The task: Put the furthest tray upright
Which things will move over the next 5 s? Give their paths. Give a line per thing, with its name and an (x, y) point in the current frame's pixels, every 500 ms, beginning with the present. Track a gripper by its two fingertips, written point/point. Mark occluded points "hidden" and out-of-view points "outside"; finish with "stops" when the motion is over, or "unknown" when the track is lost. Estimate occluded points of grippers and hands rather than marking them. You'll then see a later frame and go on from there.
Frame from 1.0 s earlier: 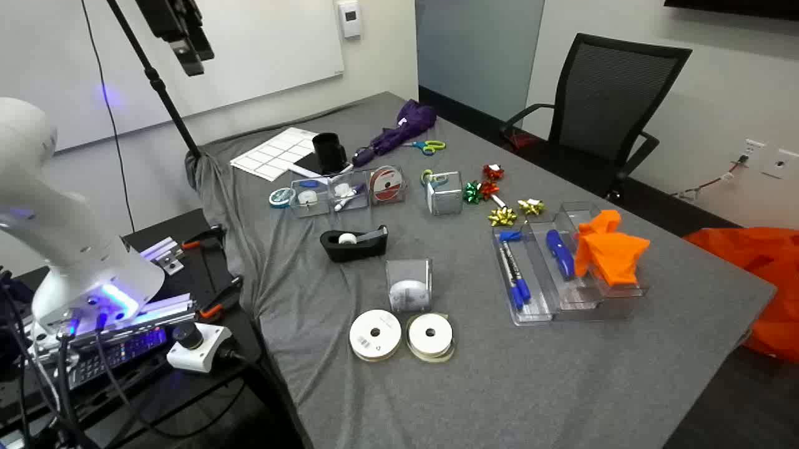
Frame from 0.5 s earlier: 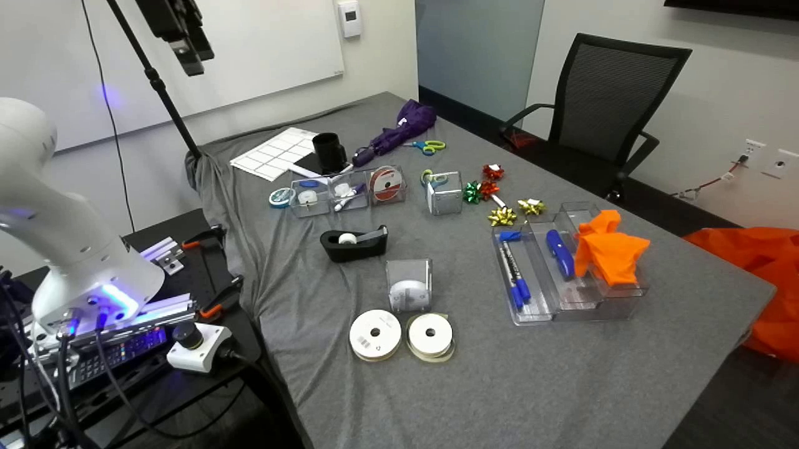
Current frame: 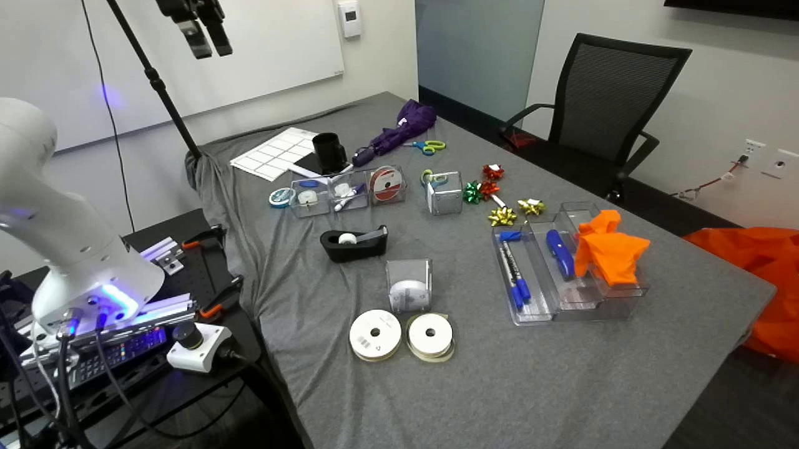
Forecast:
gripper: (207, 53)/(226, 52) (264, 40)/(279, 47) (338, 37)/(344, 42) (335, 33)/(343, 37) (368, 63)/(376, 62) (415, 96)/(420, 91) (438, 126)/(442, 121) (442, 135)/(445, 131) (449, 144)/(447, 139) (452, 166)/(442, 158) (448, 180)/(438, 169)

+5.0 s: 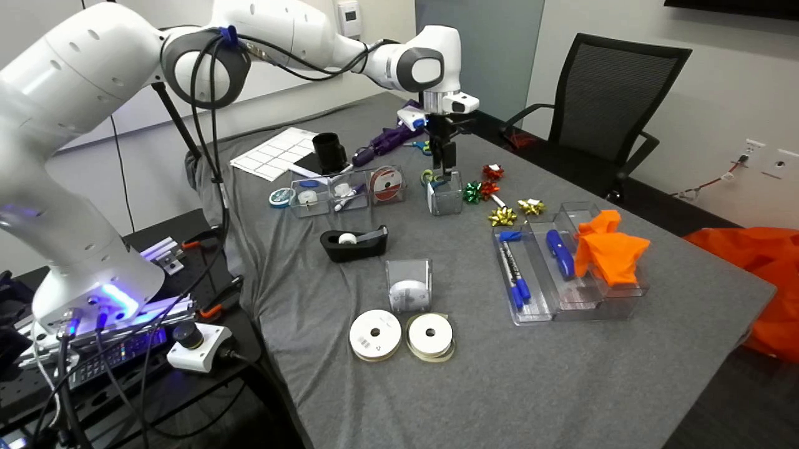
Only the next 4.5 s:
small clear plastic tray: (443, 193) (444, 194) (450, 195) (457, 195) (463, 195) (457, 188) (451, 182) (443, 181) (432, 202) (422, 222)
green and blue scissors: (432, 187) (432, 187) (435, 183) (439, 179) (442, 175) (441, 173) (440, 172) (439, 171) hidden hidden
gripper: (448, 180)/(438, 169) (447, 194)/(443, 187) (437, 194)/(438, 192) (431, 196)/(431, 196) (459, 194)/(459, 194) (492, 195)/(492, 195) (482, 198)/(481, 198) (450, 180)/(450, 179) (437, 221)/(436, 220) (439, 241)/(431, 230)

